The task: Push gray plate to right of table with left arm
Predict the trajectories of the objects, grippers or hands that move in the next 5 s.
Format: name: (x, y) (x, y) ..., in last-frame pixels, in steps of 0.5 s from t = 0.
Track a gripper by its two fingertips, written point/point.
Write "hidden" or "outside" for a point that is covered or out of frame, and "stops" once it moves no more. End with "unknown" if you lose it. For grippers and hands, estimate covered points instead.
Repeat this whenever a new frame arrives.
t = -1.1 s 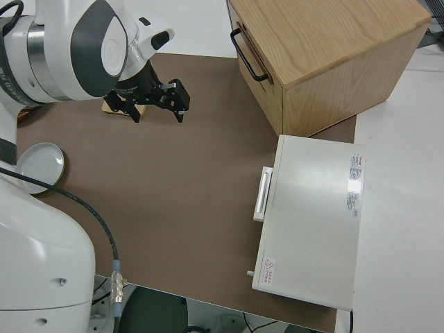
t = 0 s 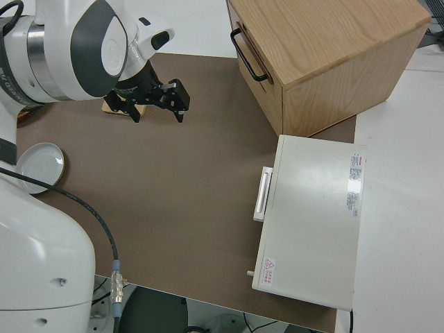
gray plate: (40, 168) (40, 168) (40, 168) (40, 168) (40, 168) (41, 169) (44, 169) (59, 172) (99, 176) (126, 180) (140, 182)
left gripper: outside outside outside outside (26, 173)/(14, 178) (27, 172)/(17, 176) (28, 171)/(21, 174) (41, 173)/(37, 175) (79, 179)/(76, 181) (106, 183)/(103, 185) (121, 186)/(117, 187)

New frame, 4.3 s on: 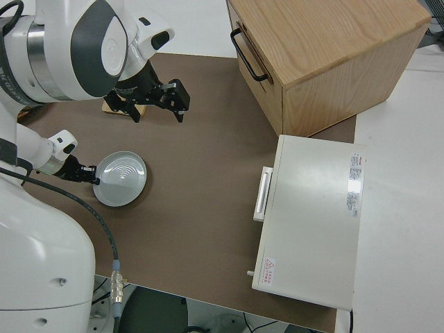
gray plate: (120, 179) (134, 181) (147, 183) (160, 185) stops
left gripper: (99, 182)/(96, 184) (114, 184)/(111, 186) (129, 187)/(125, 189) (140, 188)/(136, 190) (110, 172)/(98, 173) (80, 155)/(60, 156) (53, 141)/(28, 142) outside outside outside outside

